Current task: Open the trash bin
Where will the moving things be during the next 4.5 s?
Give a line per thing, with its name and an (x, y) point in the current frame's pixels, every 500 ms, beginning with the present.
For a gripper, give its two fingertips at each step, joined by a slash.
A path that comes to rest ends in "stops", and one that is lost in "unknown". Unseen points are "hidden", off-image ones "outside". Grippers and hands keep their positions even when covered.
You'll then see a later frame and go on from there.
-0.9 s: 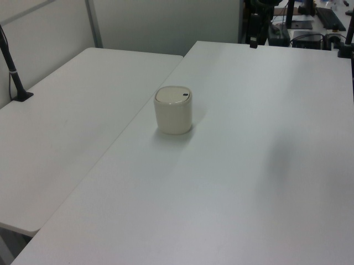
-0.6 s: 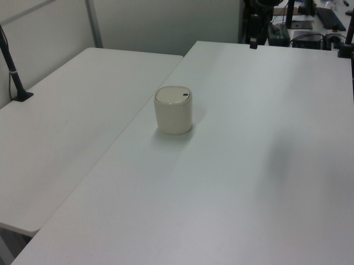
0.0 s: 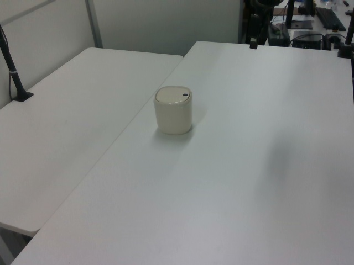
gripper: (263, 38)/(254, 48) (260, 39)/(258, 51) (240, 57)/(238, 63) (201, 67)/(201, 67) (184, 85)/(184, 85) (180, 96)/(180, 96) (180, 87)/(179, 87) (204, 56)/(199, 56) (258, 33)/(240, 39) (272, 33)/(262, 42)

